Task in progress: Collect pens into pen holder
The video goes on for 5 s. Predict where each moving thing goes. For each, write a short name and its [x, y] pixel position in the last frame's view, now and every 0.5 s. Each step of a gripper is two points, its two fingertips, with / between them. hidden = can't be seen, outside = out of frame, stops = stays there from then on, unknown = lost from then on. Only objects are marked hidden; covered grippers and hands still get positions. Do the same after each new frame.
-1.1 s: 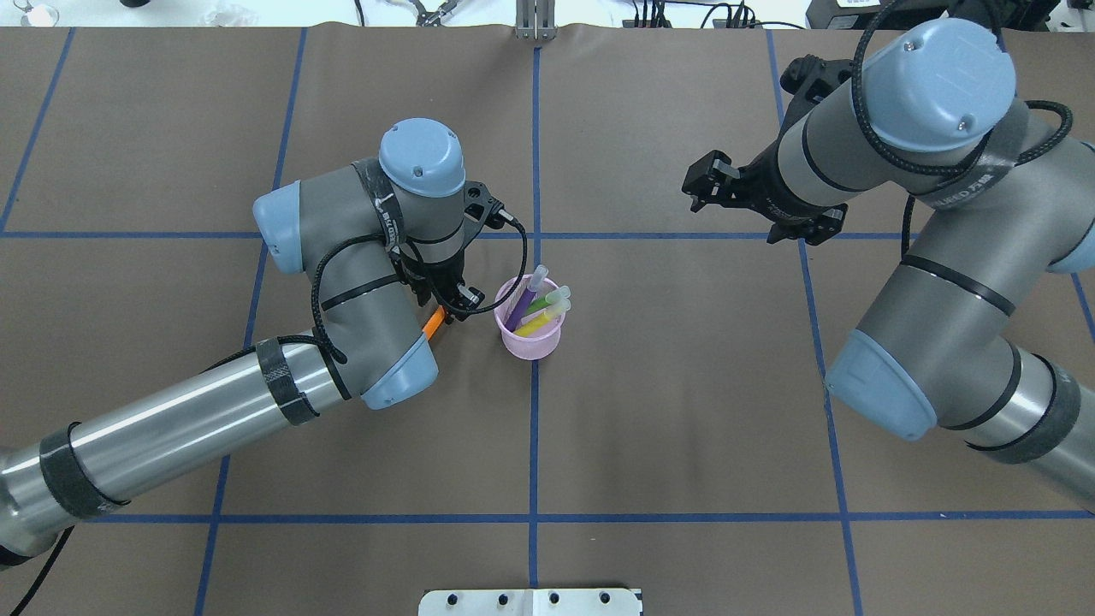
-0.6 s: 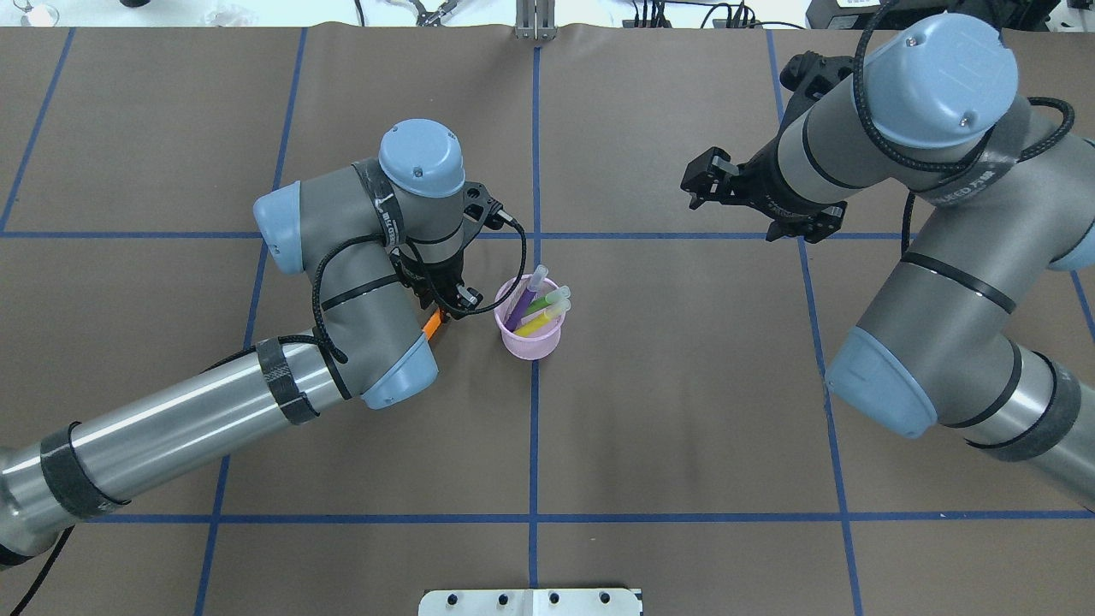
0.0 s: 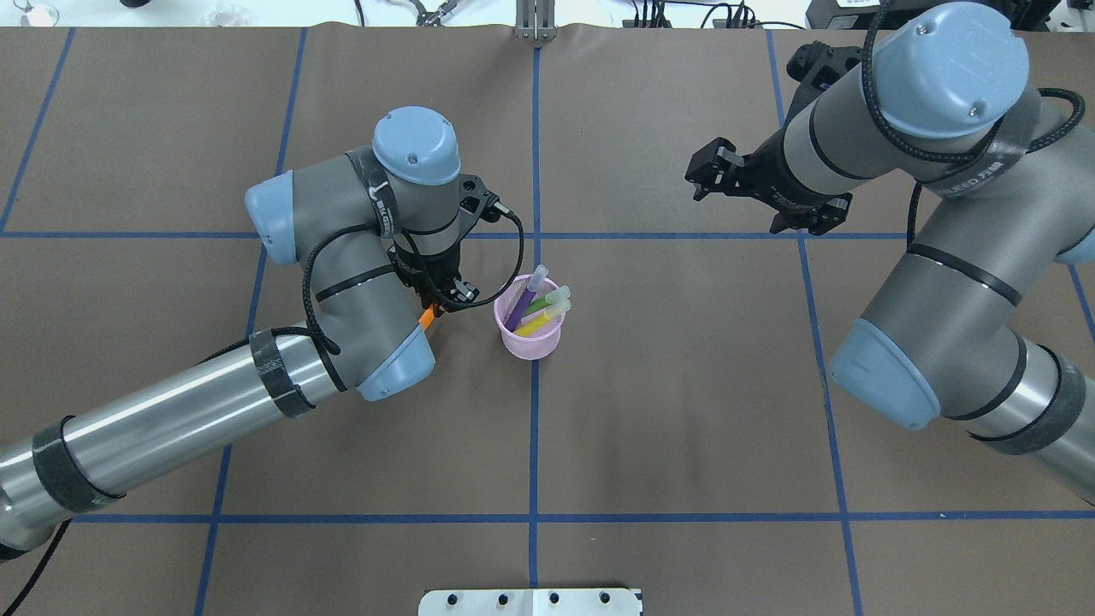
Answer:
orange highlighter pen: [441, 299] [450, 283] [473, 252] [495, 205] [498, 191] [516, 230] [532, 272] [531, 302] stops
robot's left gripper: [432, 306]/[441, 312] [454, 272]/[464, 278] [477, 234]/[488, 240] [497, 181]/[507, 188] [510, 176]/[521, 183] [514, 209]/[524, 216] [530, 252]/[541, 260] [521, 255]/[547, 274] [496, 247]/[554, 288] [404, 242]/[461, 282] [249, 190]/[306, 221]
robot's right gripper: [700, 195]/[770, 224] [710, 183]/[780, 214] [719, 177]/[789, 208] [724, 173]/[794, 203] [726, 171]/[796, 201] [726, 171]/[796, 201] [726, 172]/[795, 202] [725, 172]/[795, 202] [730, 167]/[799, 198] [788, 155]/[860, 180] [924, 144]/[1001, 157]

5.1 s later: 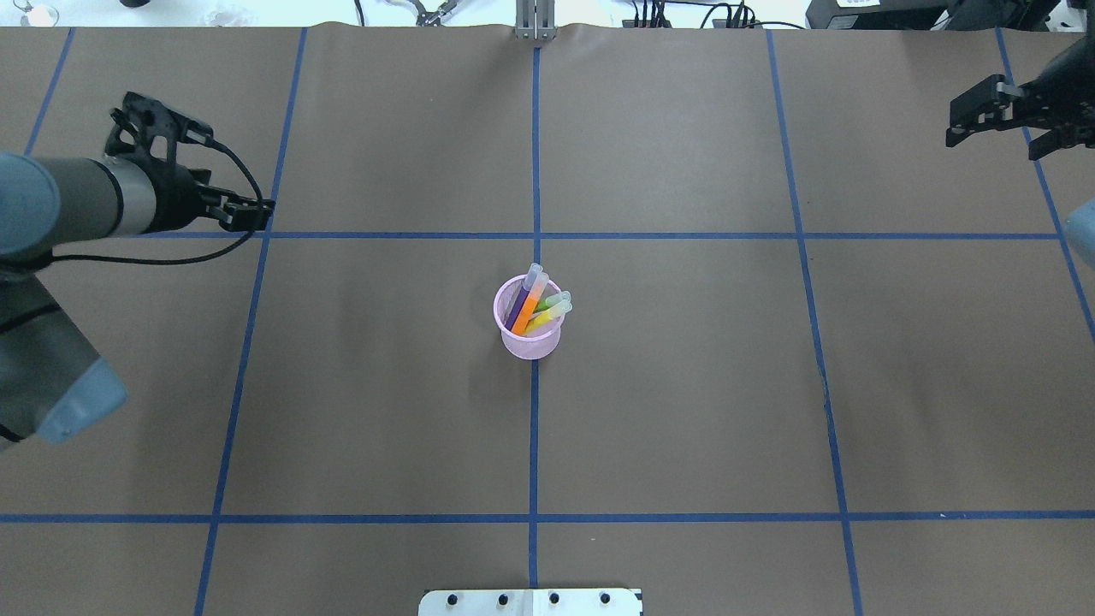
robot's left gripper: [215, 181]/[274, 209] [61, 164]/[128, 176] outside outside outside outside outside outside outside outside outside
robot's right gripper: [951, 141]/[1028, 152] [1061, 138]/outside outside outside outside outside outside outside outside outside outside

